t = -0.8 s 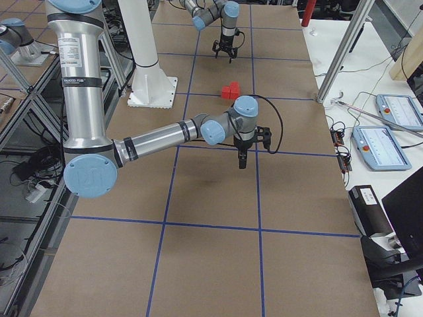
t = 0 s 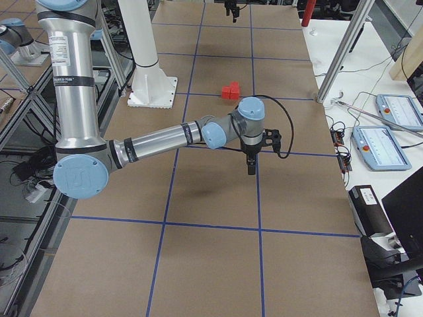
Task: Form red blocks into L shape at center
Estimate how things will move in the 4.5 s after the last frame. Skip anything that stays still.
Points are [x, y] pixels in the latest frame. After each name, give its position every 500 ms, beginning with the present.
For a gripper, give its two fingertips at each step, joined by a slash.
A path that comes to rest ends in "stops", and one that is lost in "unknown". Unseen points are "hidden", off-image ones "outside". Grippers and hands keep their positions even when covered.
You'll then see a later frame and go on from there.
robot's left gripper: [228, 14]/[234, 20] outside/[235, 3] outside stops
robot's right gripper: [250, 156]/[251, 174] [250, 168]/[252, 188] [252, 177]/[255, 198] [252, 182]/[255, 203] [249, 185]/[253, 206] [250, 184]/[255, 206] [250, 185]/[255, 206] [251, 185]/[256, 206] [252, 183]/[256, 204] [252, 180]/[257, 201]

